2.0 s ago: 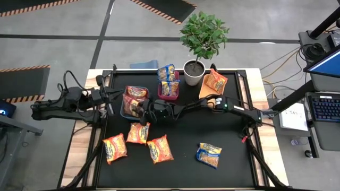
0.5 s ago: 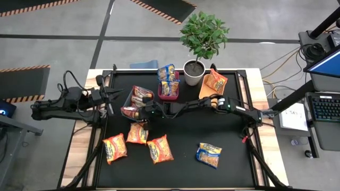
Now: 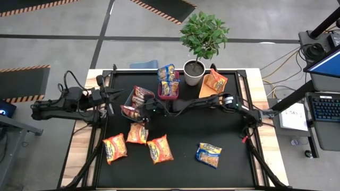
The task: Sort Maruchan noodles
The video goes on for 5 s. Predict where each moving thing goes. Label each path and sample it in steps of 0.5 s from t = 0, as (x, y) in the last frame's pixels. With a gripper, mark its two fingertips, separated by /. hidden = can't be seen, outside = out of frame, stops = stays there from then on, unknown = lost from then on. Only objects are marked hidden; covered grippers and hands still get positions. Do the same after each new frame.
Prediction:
orange noodle packet: (160, 150) (160, 150) (160, 150) (160, 150) (160, 147) (165, 139) (173, 133) (180, 128) stops
left gripper: (124, 89)/(122, 93) (133, 95)/(131, 98) (139, 99)/(137, 101) (145, 102)/(143, 105) (148, 102)/(146, 105) (153, 107)/(151, 109) (161, 114)/(159, 116) (169, 121)/(167, 123) (175, 125)/(174, 129) (176, 124)/(174, 131) (176, 122)/(174, 132)
right gripper: (135, 108)/(136, 118) (146, 112)/(148, 122) (152, 138)/(159, 148) (156, 140)/(162, 148) (159, 137)/(163, 144) (166, 134)/(168, 141) (177, 129)/(178, 136) (187, 124)/(187, 131) (190, 123)/(189, 132) (190, 120)/(189, 131) (187, 121)/(187, 132)

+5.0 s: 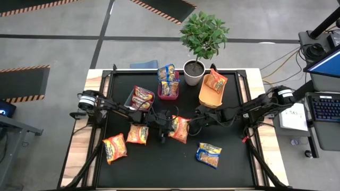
orange noodle packet: (180, 129) (179, 129) (179, 129) (179, 129) (188, 117) (204, 96) (212, 90) stops
left gripper: (176, 122)/(174, 132) (176, 122)/(174, 131) (176, 122)/(174, 131) (173, 121)/(171, 129) (160, 117)/(159, 122) (156, 115)/(155, 117) stops
right gripper: (187, 121)/(187, 132) (184, 123)/(184, 131) (181, 125)/(182, 130) (178, 126)/(180, 130) (187, 115)/(188, 118) (202, 95)/(203, 99) (208, 89)/(209, 93) stops

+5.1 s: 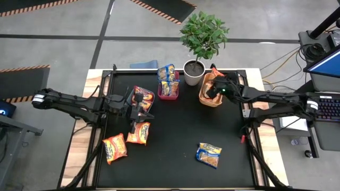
orange noodle packet: (138, 133) (138, 133) (138, 133) (138, 133) (138, 133) (138, 133) (141, 134) (155, 136) (164, 126) (169, 123) (171, 123)
left gripper: (155, 116)/(154, 118) (155, 119)/(154, 121) (150, 121)/(146, 127) (146, 128)/(133, 135) (143, 128)/(130, 137) (142, 130)/(131, 138) (145, 131)/(135, 139) (158, 130)/(150, 139) (165, 121)/(161, 129) (168, 116)/(164, 125) (172, 115)/(166, 124)
right gripper: (208, 86)/(208, 95) (204, 93)/(204, 101) (196, 109)/(198, 112) (194, 108)/(193, 114) (193, 109)/(192, 116) (193, 110)/(192, 117) (192, 111)/(191, 117) (191, 112)/(191, 118) (191, 113)/(191, 119) (190, 116)/(189, 121) (189, 118)/(189, 122)

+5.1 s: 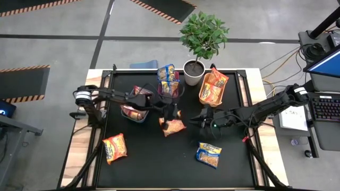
orange noodle packet: (172, 123) (173, 124) (173, 124) (173, 124) (173, 124) (172, 123) (173, 123) (178, 120) stops
left gripper: (173, 115)/(166, 124) (170, 116)/(166, 126) (169, 119)/(167, 125) (168, 119)/(167, 125) (168, 119)/(167, 125) (168, 119)/(167, 125) (167, 117)/(165, 127) (162, 117)/(160, 127) (164, 117)/(163, 125) (170, 118)/(169, 126) (173, 118)/(171, 126)
right gripper: (189, 119)/(189, 123) (190, 117)/(190, 121) (187, 115)/(187, 122) (178, 115)/(180, 124) (174, 117)/(177, 126) (175, 119)/(177, 124) (177, 118)/(179, 123) (183, 115)/(185, 120) stops

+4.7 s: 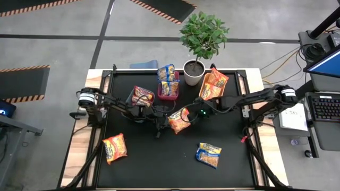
orange noodle packet: (179, 120) (179, 121) (179, 121) (178, 121) (189, 110) (208, 92) (211, 94) (210, 93) stops
left gripper: (173, 118)/(171, 126) (173, 118)/(172, 126) (174, 118)/(172, 126) (173, 117)/(171, 127) (169, 116)/(168, 124) (165, 117)/(164, 119) stops
right gripper: (186, 114)/(188, 119) (182, 116)/(184, 121) (178, 118)/(180, 123) (177, 119)/(179, 122) (187, 109)/(190, 112) (205, 92)/(207, 95) (209, 92)/(211, 96) (207, 92)/(210, 96) (205, 90)/(209, 96) stops

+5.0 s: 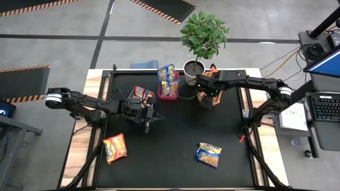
blue noodle packet: (209, 155) (209, 155) (208, 155) (206, 151) (198, 144) (189, 140) (181, 136) (176, 134) stops
left gripper: (165, 117)/(164, 119) (163, 117)/(162, 119) (161, 117)/(160, 120) (161, 118)/(160, 120) (162, 118)/(161, 120) (162, 120)/(161, 122) (163, 122)/(161, 124) (166, 126)/(163, 131) (169, 131)/(166, 140) (171, 132)/(168, 142) (171, 131)/(168, 142)
right gripper: (203, 88)/(209, 96) (201, 121)/(208, 129) (201, 145)/(208, 152) (202, 145)/(208, 154) (195, 139)/(199, 147) (190, 135)/(193, 143) (185, 132)/(187, 139) (185, 128)/(185, 138) (187, 128)/(187, 139) (185, 130)/(186, 138) (183, 131)/(184, 137)

